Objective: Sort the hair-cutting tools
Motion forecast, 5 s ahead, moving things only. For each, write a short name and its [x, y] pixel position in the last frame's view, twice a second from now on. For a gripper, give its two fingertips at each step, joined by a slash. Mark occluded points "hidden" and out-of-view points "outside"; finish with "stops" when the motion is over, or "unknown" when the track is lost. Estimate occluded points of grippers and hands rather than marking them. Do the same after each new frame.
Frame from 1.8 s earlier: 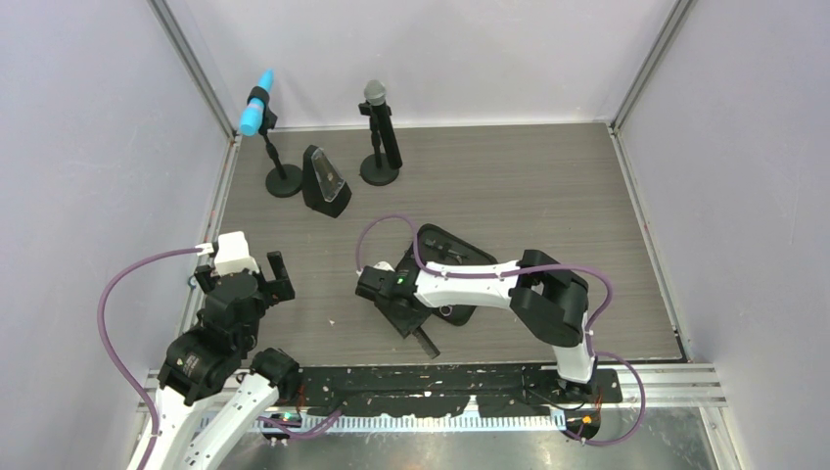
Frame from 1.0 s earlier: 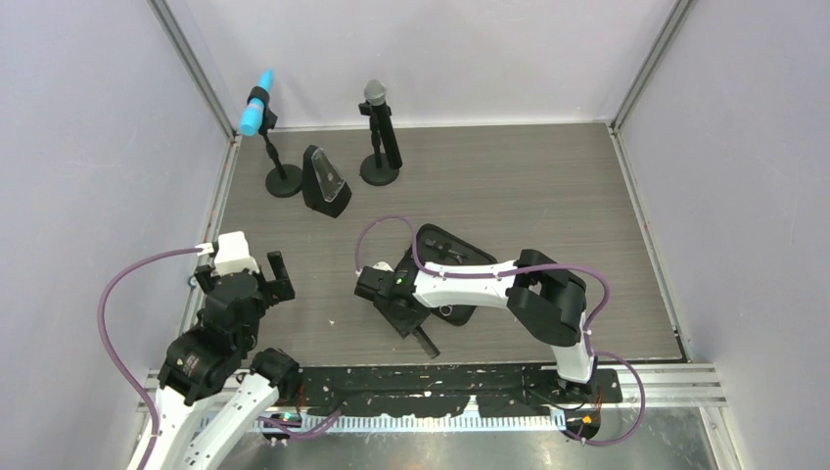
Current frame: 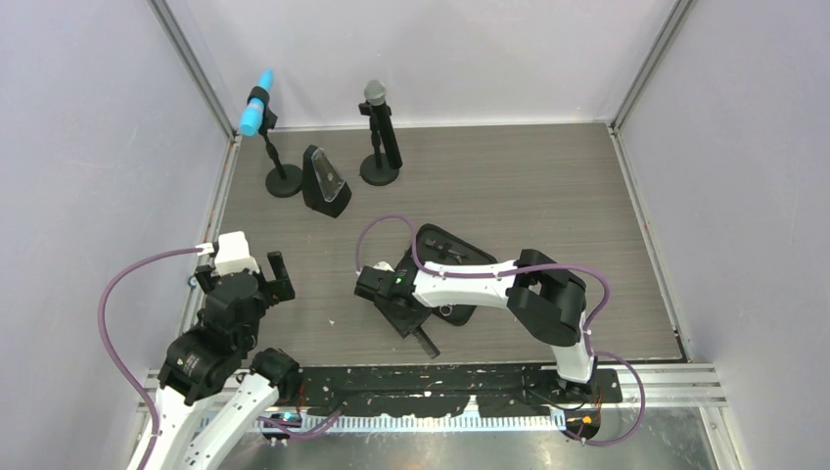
black comb: [412, 326] [412, 326] [411, 325] [413, 325] [416, 322] [414, 322] [411, 322] [408, 321] [406, 310] [405, 300] [405, 300]
robot's left gripper: [238, 276]/[283, 267] [238, 276]/[283, 267] [238, 276]/[283, 267] [238, 275]/[283, 266] [241, 275]/[286, 266] [328, 299]/[357, 289] [378, 299]/[392, 289] [397, 297]/[399, 296] [394, 281]/[394, 281] [383, 281]/[383, 281] [383, 278]/[383, 278]
robot's right gripper: [409, 332]/[419, 323] [409, 332]/[418, 323] [411, 330]/[422, 321] [414, 327]/[421, 322] [415, 325]/[422, 320] [413, 326]/[419, 322] [407, 327]/[414, 323] [407, 327]/[413, 323] [418, 306]/[433, 296] [471, 240]/[492, 236] [470, 255]/[482, 253]

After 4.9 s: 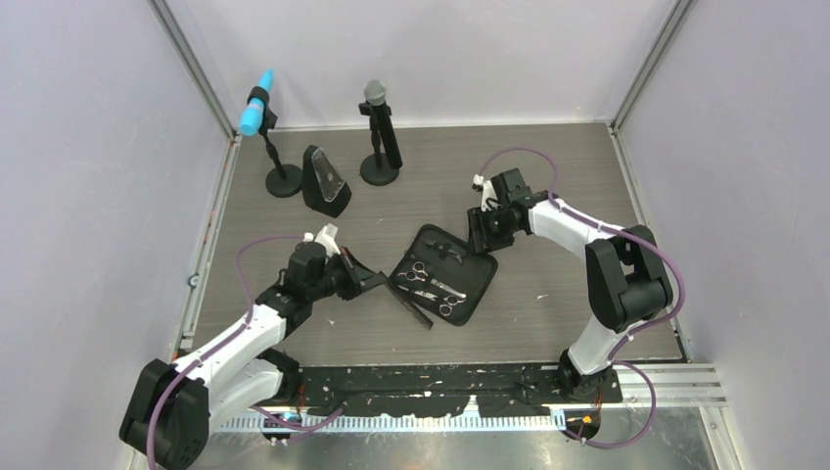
black zippered tool case: [444, 274] [432, 283] [428, 284] [428, 284] [428, 286] [427, 288] [427, 291] [427, 291] [427, 292] [428, 302] [432, 317]
robot's left gripper: [383, 279]/[383, 279] [388, 277]/[388, 277] [405, 263]/[405, 263] [396, 277]/[406, 269] [376, 282]/[385, 277] [390, 285]/[392, 284] [387, 295]/[393, 290] [379, 243]/[395, 234] [391, 270]/[402, 265] [392, 286]/[394, 285] [396, 302]/[397, 301]
robot's right gripper: [470, 253]/[484, 251] [471, 275]/[474, 274] [469, 276]/[471, 276] [468, 275]/[471, 275] [463, 272]/[466, 271] [441, 283]/[445, 281] [429, 302]/[433, 300] [427, 305]/[432, 303] [428, 305]/[434, 302] [440, 291]/[452, 285] [445, 306]/[469, 306]

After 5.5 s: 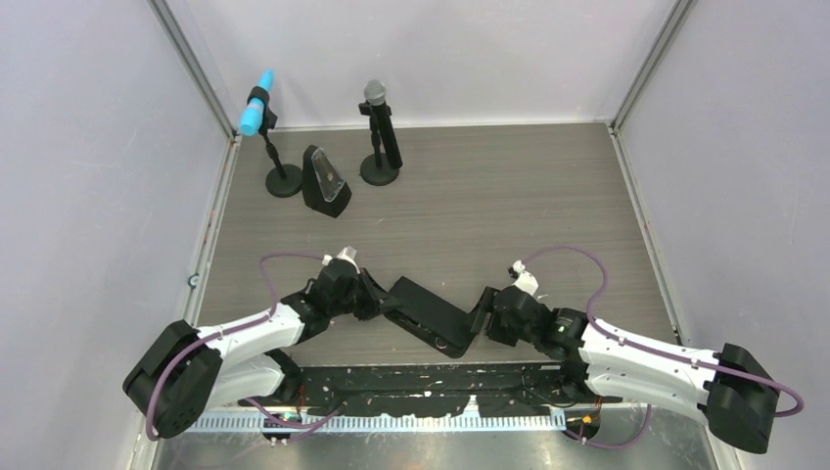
black zippered tool case: [431, 317] [423, 306] [413, 298] stops
robot's left gripper: [396, 302]/[397, 301] [389, 303]/[396, 298] [349, 295]/[367, 286] [373, 302]/[388, 301] [383, 302]/[397, 303] [387, 306]/[402, 307] [387, 307]/[403, 309] [390, 310]/[405, 312] [392, 307]/[409, 309] [364, 319]/[381, 318] [372, 326]/[377, 324]
robot's right gripper: [464, 324]/[485, 331] [467, 300]/[471, 302] [438, 256]/[440, 255] [428, 243]/[446, 236] [445, 268]/[468, 273] [426, 281]/[444, 290] [428, 290]/[441, 299] [425, 289]/[435, 295] [421, 292]/[423, 293] stops

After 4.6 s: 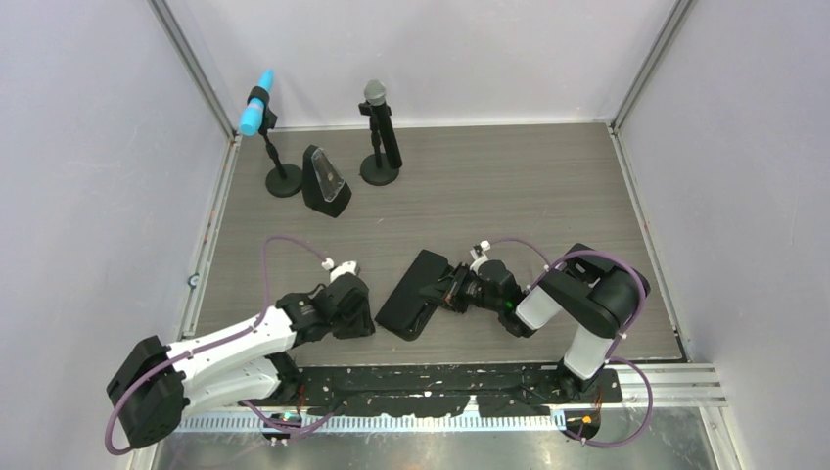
robot's left gripper: [362, 328]/[373, 327] [374, 327]/[380, 325] [375, 327]/[383, 323] [380, 325]/[386, 321] [376, 319]/[380, 316] [377, 316]/[381, 313] [380, 313]/[380, 313] [376, 319]/[376, 319] [409, 337]/[409, 337] [385, 312]/[405, 315] [370, 306]/[388, 307]

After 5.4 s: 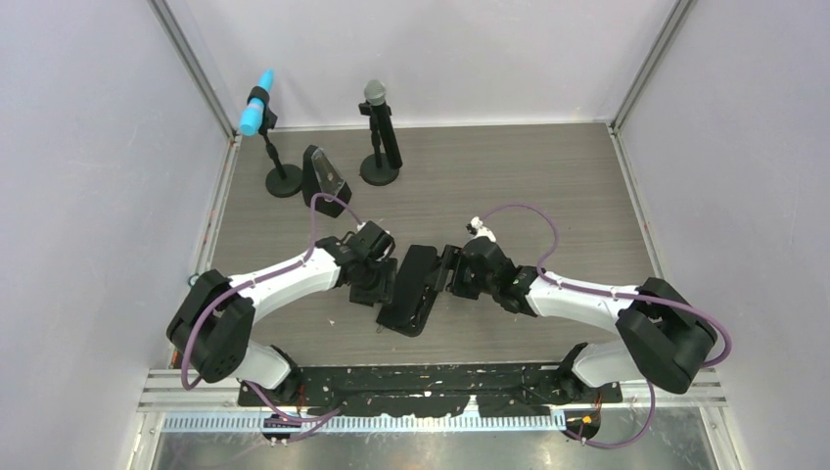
black zippered tool case: [410, 291] [412, 291] [409, 291] [402, 291] [399, 291] [397, 291] [398, 290] [396, 290] [393, 290] stops
robot's left gripper: [374, 304]/[393, 305] [384, 308]/[402, 310] [375, 305]/[395, 302] [376, 305]/[394, 297] [380, 301]/[394, 291] [378, 300]/[389, 290] [384, 299]/[390, 293] [378, 295]/[383, 291] stops
robot's right gripper: [427, 282]/[448, 287] [420, 287]/[441, 294] [423, 287]/[430, 289] [418, 287]/[424, 289] [413, 285]/[418, 287] [415, 285]/[419, 287] [415, 286]/[418, 288] [422, 282]/[434, 283] [399, 336]/[410, 326] [384, 343]/[393, 331] [385, 337]/[397, 323]

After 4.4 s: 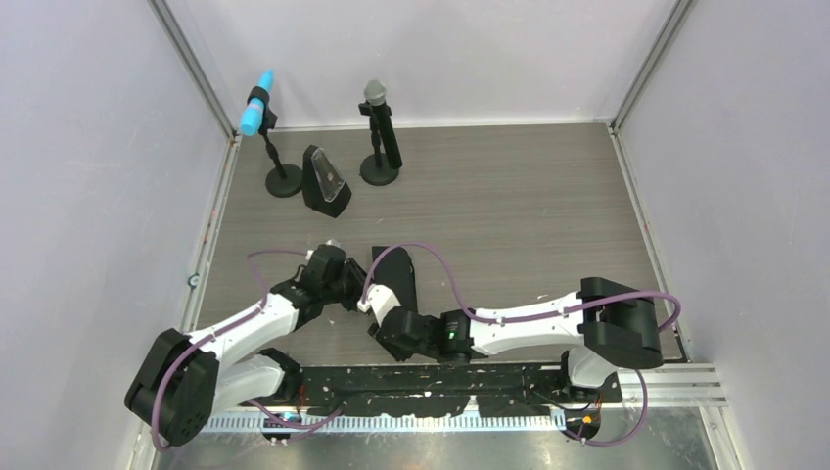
black zippered tool case: [394, 291] [391, 286] [389, 284] [388, 283] [388, 282] [388, 279] [384, 274] [393, 273] [403, 275] [405, 280] [398, 280]
robot's left gripper: [381, 295]/[385, 290] [378, 292]/[381, 287] [378, 290]/[381, 286] [374, 288]/[378, 284] [377, 289]/[381, 286] [348, 287]/[367, 275] [350, 315]/[365, 299] [368, 300]/[368, 300] [373, 296]/[373, 296] [363, 269]/[376, 261] [358, 296]/[371, 285]
robot's right gripper: [384, 343]/[392, 332] [385, 337]/[397, 323] [392, 325]/[396, 321] [401, 323]/[402, 322] [421, 324]/[422, 323] [395, 324]/[396, 323] [379, 322]/[380, 321] [380, 321]/[381, 320] [422, 301]/[423, 301] [413, 311]/[414, 310] [388, 304]/[389, 303]

